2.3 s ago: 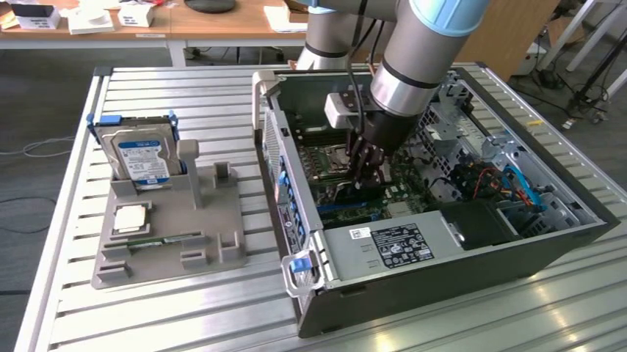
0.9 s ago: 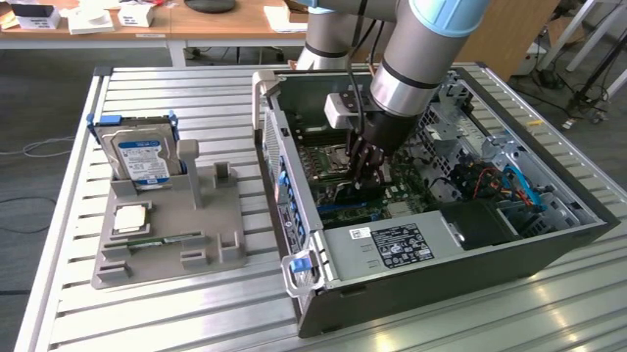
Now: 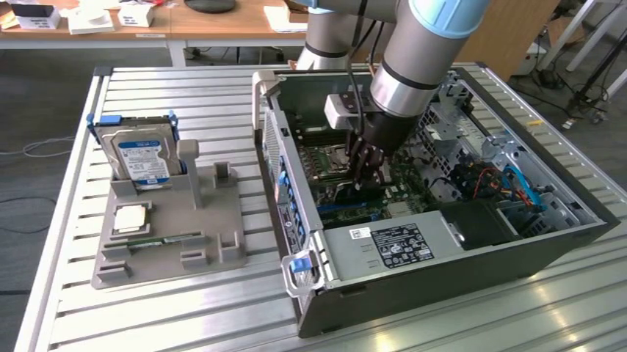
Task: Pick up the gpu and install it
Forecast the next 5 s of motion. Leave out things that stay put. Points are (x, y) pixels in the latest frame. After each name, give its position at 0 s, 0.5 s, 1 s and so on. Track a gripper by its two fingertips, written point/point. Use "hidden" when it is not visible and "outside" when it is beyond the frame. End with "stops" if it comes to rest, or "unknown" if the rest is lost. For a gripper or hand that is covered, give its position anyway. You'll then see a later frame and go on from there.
robot gripper: (357, 190)/(355, 185) (357, 192)/(351, 182) (358, 193)/(348, 179) (358, 191)/(348, 177) (359, 190)/(347, 174) (359, 187)/(348, 170) (360, 182)/(350, 165) (361, 178)/(351, 160) (363, 173)/(353, 154) (365, 167)/(355, 148) (366, 164)/(356, 146)

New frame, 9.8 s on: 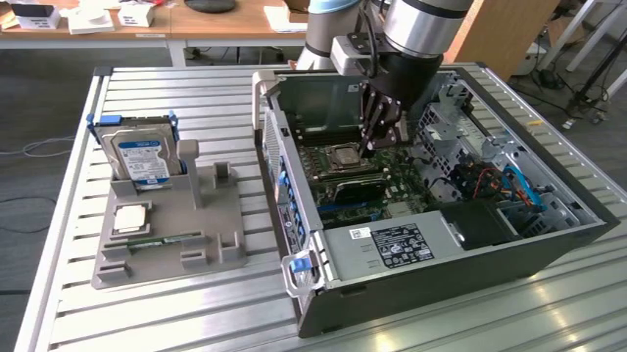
robot gripper: (362, 157)/(360, 154) (361, 159)/(359, 155) (359, 162)/(357, 158) (356, 165)/(354, 161) (355, 166)/(353, 162) (355, 167)/(353, 163) (354, 168)/(352, 164) (354, 169)/(352, 165) (353, 171)/(351, 168) stops

